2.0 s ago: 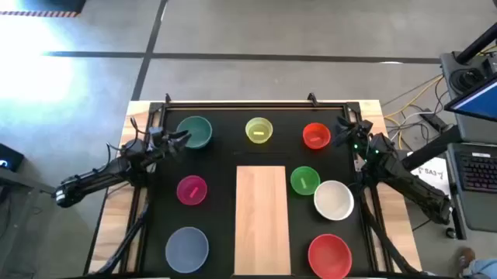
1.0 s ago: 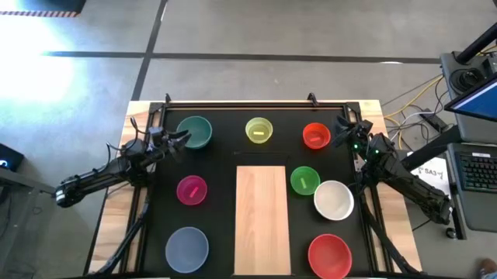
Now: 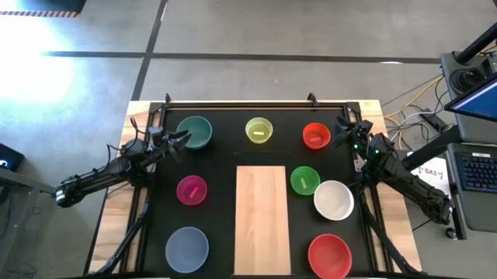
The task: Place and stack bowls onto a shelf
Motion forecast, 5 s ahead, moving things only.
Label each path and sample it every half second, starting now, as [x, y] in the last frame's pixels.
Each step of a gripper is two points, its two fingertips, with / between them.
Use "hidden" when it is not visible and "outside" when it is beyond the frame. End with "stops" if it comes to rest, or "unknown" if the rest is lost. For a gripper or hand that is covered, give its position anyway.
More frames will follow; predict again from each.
right gripper: [334, 139]/[338, 117] [334, 139]/[338, 117] [334, 139]/[338, 117] [333, 139]/[337, 117] [333, 140]/[337, 117] [332, 140]/[337, 117] [332, 140]/[337, 117] [332, 140]/[337, 117] [332, 139]/[335, 118] [328, 137]/[332, 115] [323, 139]/[325, 121]

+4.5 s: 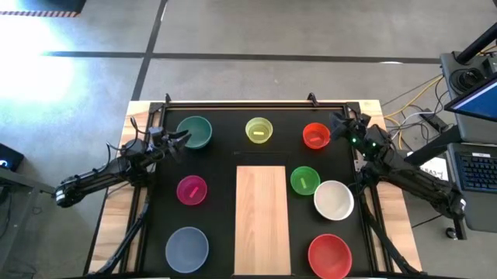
small red-orange bowl: [316, 136] [316, 136] [316, 136] [316, 136] [316, 136] [318, 137] [320, 133] [311, 102] [274, 121] [271, 179] [272, 200]
right gripper: [328, 137]/[332, 115] [323, 139]/[325, 121] [317, 142]/[317, 127] [312, 144]/[312, 132] [312, 146]/[312, 135] [313, 147]/[313, 138] [313, 139]/[314, 136] [308, 112]/[310, 108] [278, 133]/[280, 129] [282, 193]/[285, 189] [283, 214]/[285, 209]

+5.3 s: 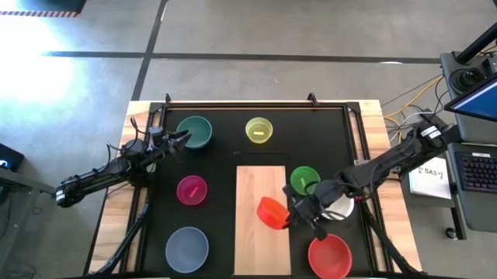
small red-orange bowl: [273, 213] [267, 223] [262, 232] [263, 243] [263, 249] stops
left gripper: [191, 135]/[188, 131] [191, 135]/[188, 131] [191, 135]/[188, 131] [191, 135]/[188, 131] [191, 135]/[188, 131] [191, 135]/[188, 131] [191, 135]/[188, 131] [191, 135]/[188, 131] [190, 133]/[187, 129] [194, 135]/[192, 131] [192, 159]/[193, 153]
right gripper: [283, 226]/[286, 222] [278, 235]/[279, 231] [272, 244]/[272, 240] [273, 254]/[271, 249] [273, 258]/[271, 254] [273, 257]/[270, 252] [274, 255]/[268, 247] [275, 252]/[267, 242] [284, 218]/[274, 205] [297, 196]/[290, 181] [308, 192]/[301, 177]

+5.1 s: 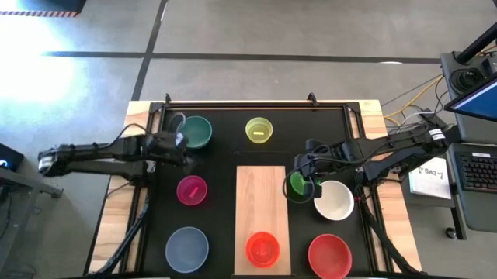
translucent pink bowl: [192, 190] [192, 190] [192, 190] [193, 190] [201, 190] [227, 197] [246, 215] [259, 222] [271, 218] [276, 217] [277, 216]
left gripper: [191, 164]/[193, 158] [190, 201]/[197, 191] [193, 205]/[200, 194] [195, 204]/[199, 197] [202, 202]/[205, 198] [221, 206]/[224, 203] [234, 221]/[237, 218] [244, 228]/[247, 225] [257, 226]/[259, 222] [262, 225]/[265, 222] [264, 225]/[268, 220]
right gripper: [310, 191]/[303, 177] [311, 194]/[304, 179] [311, 195]/[304, 180] [311, 195]/[304, 180] [307, 195]/[300, 181] [291, 197]/[286, 186] [281, 204]/[276, 195] [283, 213]/[277, 205] [284, 219]/[277, 200] [285, 225]/[277, 196] [288, 229]/[279, 199]

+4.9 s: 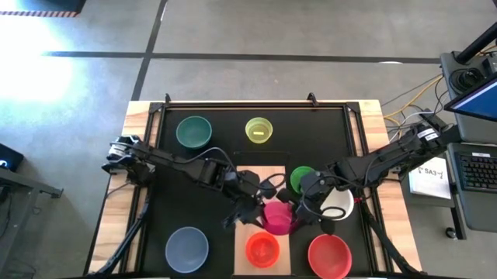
translucent pink bowl: [277, 218] [276, 209] [276, 205] [277, 205] [278, 208] [275, 218] [270, 229] [265, 237] stops
left gripper: [264, 226]/[266, 222] [266, 221]/[272, 212] [267, 217]/[274, 205] [266, 213]/[273, 200] [262, 212]/[268, 198] [242, 217]/[249, 205] [227, 225]/[236, 214] [221, 234]/[232, 223] [219, 236]/[230, 226] stops
right gripper: [289, 231]/[278, 198] [286, 222]/[281, 206] [284, 218]/[283, 210] [285, 217]/[284, 211] [285, 219]/[285, 214] [283, 230]/[283, 226] [280, 241]/[280, 237] [278, 249]/[277, 245] stops

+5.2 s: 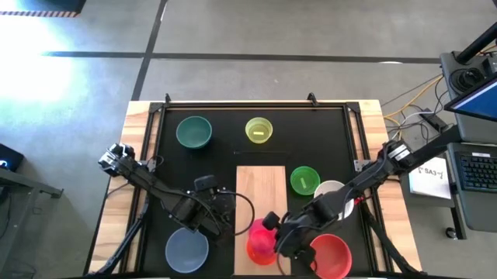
right gripper: [277, 248]/[275, 243] [274, 251]/[272, 246] [275, 250]/[272, 246] [275, 252]/[271, 246] [276, 253]/[270, 246] [277, 253]/[270, 245] [278, 253]/[272, 244] [283, 249]/[276, 238] [294, 229]/[285, 216] [300, 208]/[292, 194] [302, 206]/[295, 192]

